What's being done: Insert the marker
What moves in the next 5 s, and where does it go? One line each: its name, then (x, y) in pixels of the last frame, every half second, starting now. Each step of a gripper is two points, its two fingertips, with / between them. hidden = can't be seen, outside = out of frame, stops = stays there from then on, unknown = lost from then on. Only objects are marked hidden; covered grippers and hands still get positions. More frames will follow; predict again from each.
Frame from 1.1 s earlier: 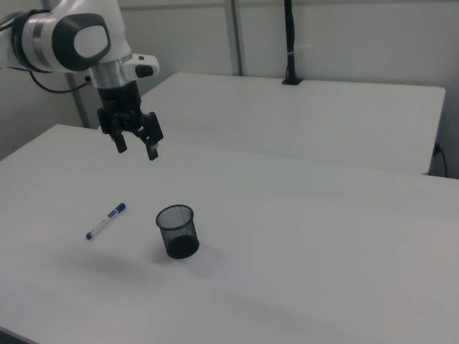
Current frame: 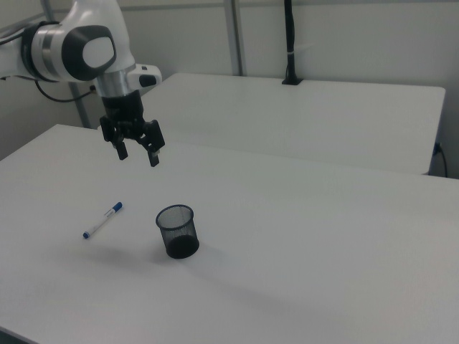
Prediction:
blue and white marker: (103, 220) (103, 220) (103, 220) (103, 220) (117, 203) (147, 179) (173, 188) (190, 196) (186, 207) (182, 218) (179, 226)
gripper: (155, 165)/(126, 159) (137, 184)/(108, 180) (125, 200)/(99, 196) (118, 215)/(104, 212) (120, 208)/(116, 207) (170, 156)/(166, 155) (211, 171)/(207, 170) (203, 188)/(199, 186) (195, 196)/(189, 194) (188, 182)/(165, 176) (148, 165)/(123, 162)

